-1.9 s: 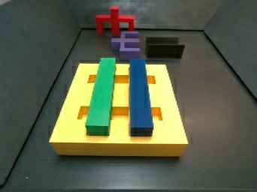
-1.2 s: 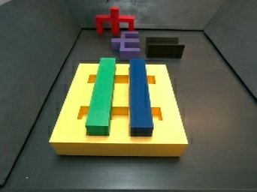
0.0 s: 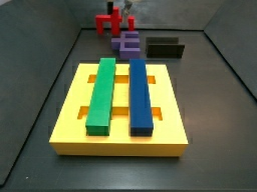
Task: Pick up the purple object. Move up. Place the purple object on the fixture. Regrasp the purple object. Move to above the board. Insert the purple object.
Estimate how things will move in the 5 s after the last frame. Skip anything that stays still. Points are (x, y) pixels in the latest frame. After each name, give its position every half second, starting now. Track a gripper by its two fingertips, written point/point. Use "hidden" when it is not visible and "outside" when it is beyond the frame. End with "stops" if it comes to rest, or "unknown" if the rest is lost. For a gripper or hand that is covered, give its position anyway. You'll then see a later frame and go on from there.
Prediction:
purple three-pronged block: (127, 44) (127, 44) (127, 44) (127, 44) (127, 44) (127, 44) (129, 44) (127, 43) (127, 38) (127, 32) (128, 30)
robot gripper: (110, 14)/(125, 22) (113, 18)/(120, 28) (114, 24)/(115, 34) (114, 32)/(114, 42) (115, 37)/(114, 48) (116, 42)/(115, 50) (117, 44)/(117, 48) (116, 44)/(116, 48) (116, 38)/(116, 43) (115, 32)/(115, 36) (116, 30)/(116, 34)

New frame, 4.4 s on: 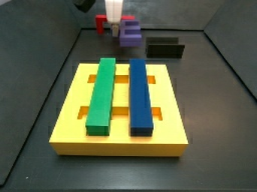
purple three-pronged block: (127, 32) (128, 30) (131, 28) (142, 24) (153, 20) (161, 16) (166, 14) (171, 11) (173, 9) (175, 7) (176, 5)
robot gripper: (115, 32)/(115, 36) (116, 30)/(116, 34) (118, 28)/(118, 32) (126, 24)/(129, 28) (136, 22)/(140, 25) (144, 18)/(151, 21) (150, 16)/(160, 18) (156, 13)/(169, 15) (161, 10)/(175, 11) (165, 7)/(180, 7) (168, 5)/(183, 5)

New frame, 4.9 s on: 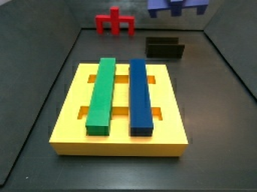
purple three-pronged block: (177, 5) (171, 6) (168, 7) (168, 16) (166, 28) (165, 37) (165, 39) stops
robot gripper: (169, 4)/(184, 4) (165, 5)/(180, 5) (164, 5)/(179, 6) (164, 11)/(178, 12) (163, 23)/(176, 24) (160, 32)/(176, 32) (156, 35)/(179, 35) (154, 35)/(182, 36) (156, 31)/(183, 33) (158, 28)/(185, 30) (159, 26)/(184, 29)

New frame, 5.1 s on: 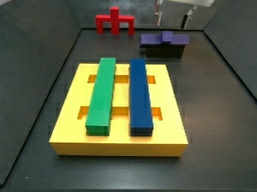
robot gripper: (159, 26)/(183, 29) (158, 23)/(181, 25) (157, 22)/(182, 21) (156, 25)/(184, 25) (154, 34)/(181, 33) (151, 40)/(179, 40) (152, 41)/(177, 42) (156, 41)/(175, 41) (159, 40)/(172, 41) outside outside

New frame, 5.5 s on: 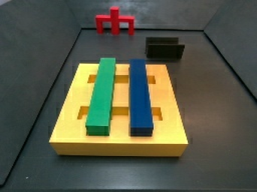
purple three-pronged block: hidden hidden hidden hidden (132, 14) (138, 36) (139, 54) (136, 62) (122, 76) (121, 91) (120, 94)
robot gripper: outside outside outside outside (117, 2)/(149, 4) (124, 25)/(154, 26) (127, 44)/(155, 45) (123, 53)/(152, 55) (110, 70)/(137, 71) (109, 84)/(134, 85) (108, 88)/(132, 89)

